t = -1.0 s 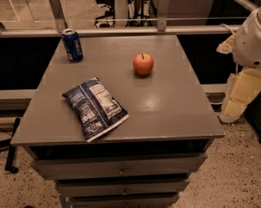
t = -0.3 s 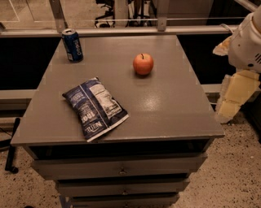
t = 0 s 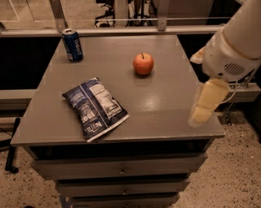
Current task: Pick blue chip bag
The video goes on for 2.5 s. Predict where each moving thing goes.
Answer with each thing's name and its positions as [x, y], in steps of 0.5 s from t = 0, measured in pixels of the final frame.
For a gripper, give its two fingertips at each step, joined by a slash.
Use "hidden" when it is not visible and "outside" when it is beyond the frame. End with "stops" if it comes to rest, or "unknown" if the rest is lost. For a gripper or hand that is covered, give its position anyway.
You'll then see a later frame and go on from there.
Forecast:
robot gripper: [195, 124]/[192, 60] [150, 122]/[154, 65] [119, 123]/[130, 71] [101, 123]/[116, 79] [93, 121]/[107, 89] [96, 111]/[105, 93]

